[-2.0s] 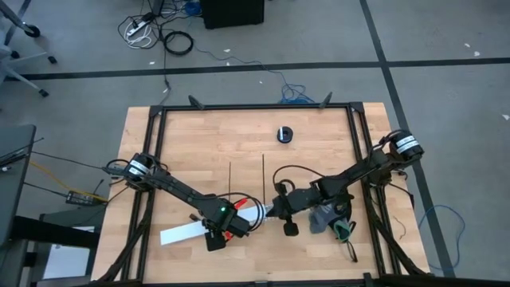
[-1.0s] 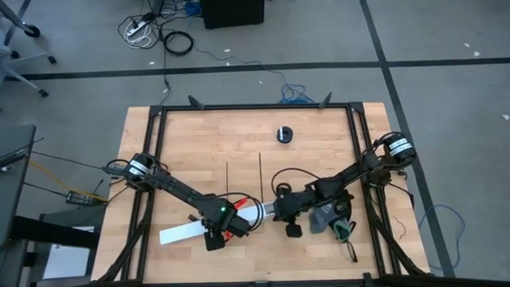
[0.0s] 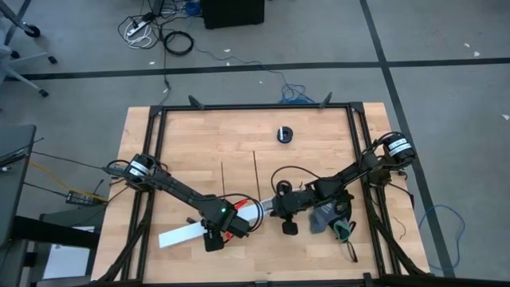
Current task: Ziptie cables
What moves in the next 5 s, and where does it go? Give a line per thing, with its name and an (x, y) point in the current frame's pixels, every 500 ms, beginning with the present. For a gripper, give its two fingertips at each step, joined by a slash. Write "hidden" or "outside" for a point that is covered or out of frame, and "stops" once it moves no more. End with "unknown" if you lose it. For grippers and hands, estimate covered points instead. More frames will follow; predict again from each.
robot's right gripper: (270, 214)/(270, 214) (266, 217)/(266, 217) (265, 210)/(265, 210) (278, 237)/(278, 237) (267, 230)/(267, 230) (266, 239)/(266, 239) (259, 235)/(259, 235) (259, 222)/(259, 222) stops

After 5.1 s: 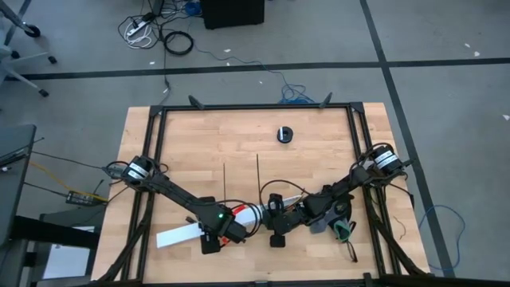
robot's right gripper: (262, 220)/(262, 220) (264, 220)/(264, 220) (263, 219)/(263, 219) (262, 218)/(262, 218) (262, 218)/(262, 218) (261, 219)/(261, 219) (264, 225)/(263, 219) (258, 214)/(258, 213) (254, 213)/(254, 213) (250, 218)/(250, 218) (251, 226)/(251, 226)

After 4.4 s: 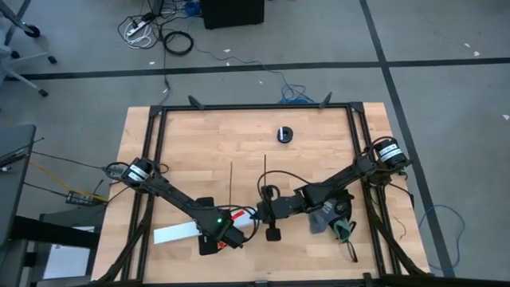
long black zip tie: (265, 183) (264, 184) (263, 184) (261, 185) (258, 184) (255, 183) (254, 183) (252, 183) (249, 182) (243, 181) (245, 178)
short black zip tie: (230, 188) (229, 190) (227, 191) (226, 192) (223, 193) (222, 194) (221, 194) (219, 193) (215, 191) stops
red and black wire bundle: (247, 216) (246, 217) (245, 218) (244, 219) (243, 219) (242, 219) (242, 219) (240, 218) (238, 217) stops
robot's left gripper: (203, 221)/(203, 233) (202, 220)/(203, 233) (201, 223)/(202, 236) (206, 226)/(206, 241) (219, 221)/(219, 238) (223, 227)/(222, 231) (222, 232)/(222, 232) (216, 230)/(216, 230) (215, 228)/(215, 228) (218, 224)/(218, 224) (220, 223)/(220, 223)
robot's right gripper: (250, 218)/(250, 218) (251, 225)/(251, 225) (252, 225)/(252, 225) (252, 224)/(252, 224) (252, 223)/(252, 223) (252, 223)/(252, 223) (252, 223)/(252, 223) (290, 196)/(290, 196) (299, 205)/(299, 205) (289, 207)/(289, 207) (297, 193)/(297, 193)

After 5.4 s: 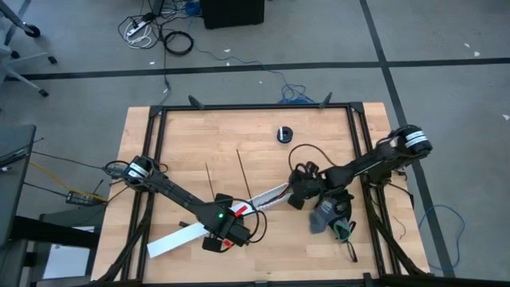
white slotted cable duct: (220, 220) (214, 225) (214, 225) (215, 226) (218, 216) (220, 202) (219, 199) (219, 199) (222, 199) (229, 203) (232, 207)
long black zip tie: (245, 178) (247, 182) (248, 182) (252, 183) (257, 181) (261, 177) (263, 178) (264, 179) (267, 180) (273, 182) (273, 184)
short black zip tie: (212, 189) (214, 192) (216, 192) (219, 193) (225, 186) (229, 174) (230, 171) (230, 171) (234, 172) (239, 176) (240, 180)
red and black wire bundle: (237, 213) (232, 217) (232, 218) (233, 219) (236, 213) (238, 204) (237, 202) (237, 203) (241, 203) (247, 206) (249, 209)
robot's left gripper: (220, 222)/(220, 222) (221, 222)/(221, 222) (223, 224)/(223, 224) (230, 221)/(230, 221) (257, 221)/(257, 221) (254, 207)/(254, 207) (237, 204)/(237, 204) (228, 201)/(228, 201) (234, 201)/(234, 201) (240, 207)/(240, 207) (242, 215)/(242, 215)
robot's right gripper: (291, 183)/(291, 183) (280, 196)/(280, 196) (280, 199)/(280, 199) (281, 201)/(281, 201) (282, 205)/(282, 205) (281, 205)/(281, 205) (288, 215)/(288, 215) (307, 210)/(307, 210) (298, 221)/(298, 221) (300, 217)/(300, 217) (300, 215)/(300, 215)

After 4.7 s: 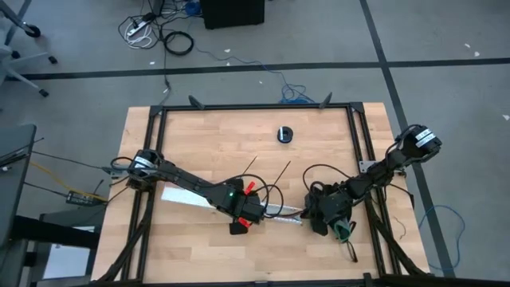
robot's left gripper: (241, 210)/(241, 210) (243, 215)/(243, 215) (254, 214)/(254, 214) (273, 207)/(273, 208) (245, 201)/(244, 213) (231, 193)/(230, 206) (220, 199)/(220, 210) (215, 199)/(216, 211) (214, 201)/(214, 213) (213, 194)/(215, 205) (219, 194)/(221, 205)
robot's right gripper: (300, 216)/(300, 216) (299, 215)/(299, 215) (299, 215)/(299, 215) (298, 214)/(298, 214) (301, 218)/(301, 218) (304, 222)/(304, 222) (307, 217)/(307, 217) (302, 204)/(301, 202) (302, 198)/(301, 197) (299, 191)/(299, 190) (298, 188)/(298, 187)

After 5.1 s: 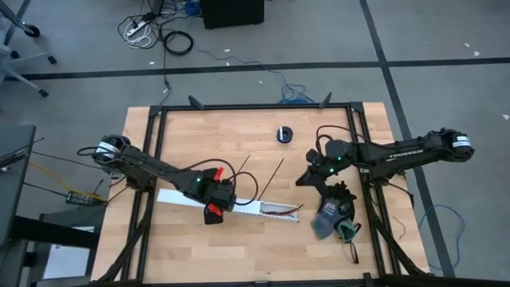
robot's left gripper: (220, 192)/(221, 204) (223, 184)/(226, 202) (219, 187)/(221, 206) (216, 192)/(216, 211) (209, 195)/(209, 214) (217, 201)/(217, 214) (220, 204)/(221, 215) (218, 203)/(220, 220) (225, 200)/(227, 217) (214, 202)/(214, 221) (201, 206)/(202, 225)
robot's right gripper: (296, 185)/(296, 184) (293, 178)/(293, 177) (295, 184)/(295, 183) (296, 187)/(296, 186) (297, 193)/(297, 192) (297, 192)/(296, 191) (296, 192)/(296, 190) (297, 193)/(297, 191) (298, 193)/(298, 192) (294, 199)/(294, 198) (258, 214)/(258, 212)

